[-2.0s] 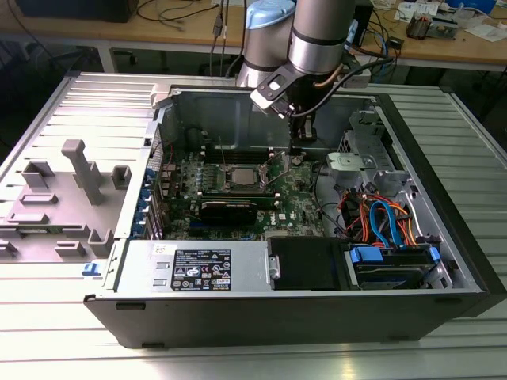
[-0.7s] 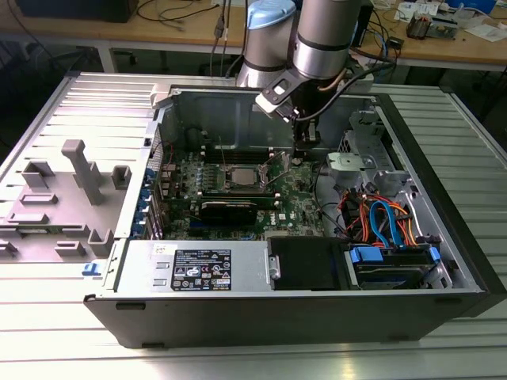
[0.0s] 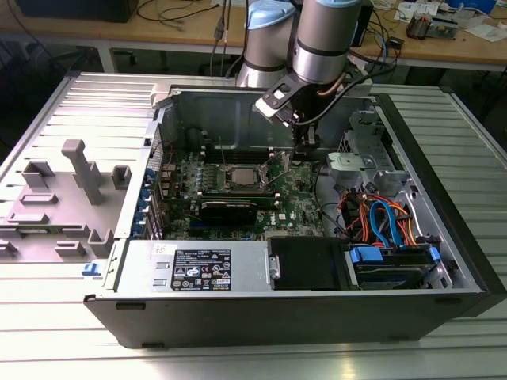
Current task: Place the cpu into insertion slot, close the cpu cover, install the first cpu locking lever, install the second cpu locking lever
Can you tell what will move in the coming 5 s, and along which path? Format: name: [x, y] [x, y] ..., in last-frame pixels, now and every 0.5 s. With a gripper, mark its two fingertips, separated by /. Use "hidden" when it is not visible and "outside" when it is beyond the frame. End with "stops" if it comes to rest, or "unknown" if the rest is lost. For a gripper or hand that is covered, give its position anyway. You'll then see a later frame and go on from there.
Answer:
gripper: [297, 159]/[297, 159] [295, 161]/[295, 161] [293, 161]/[293, 161] [290, 161]/[290, 161] [287, 161]/[287, 161] [285, 161]/[284, 161] stops

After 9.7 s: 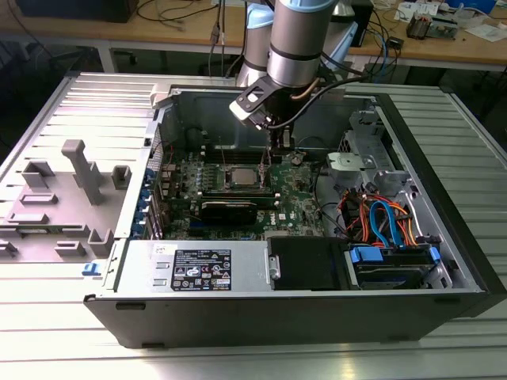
metal cpu cover: [265, 165] [263, 165] [261, 166] [257, 166] [245, 175] stops
gripper: [275, 161]/[275, 161] [273, 161]/[273, 161] [271, 161]/[271, 161] [270, 161]/[270, 161] [269, 161]/[269, 161] [268, 161]/[268, 161] [262, 161]/[262, 161] [256, 161]/[256, 161] [250, 162]/[250, 162] [244, 162]/[244, 162] [238, 163]/[238, 163]

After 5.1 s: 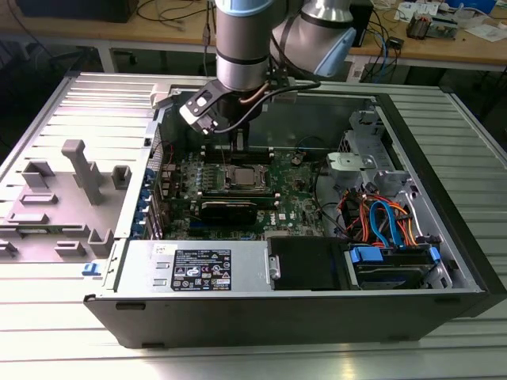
gripper: [237, 163]/[237, 163] [231, 163]/[231, 163] [230, 165]/[230, 165] [229, 176]/[229, 176] [229, 178]/[229, 177] [229, 176]/[229, 176] [230, 176]/[230, 176] [235, 176]/[235, 176] [240, 176]/[240, 176] stops

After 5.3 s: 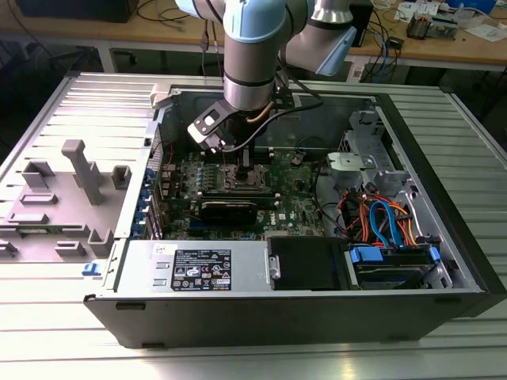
gripper: [242, 176]/[242, 176] [242, 176]/[242, 176] [242, 176]/[242, 176] [242, 176]/[242, 176] [242, 176]/[242, 176] [242, 175]/[242, 175] [242, 166]/[242, 166] stops

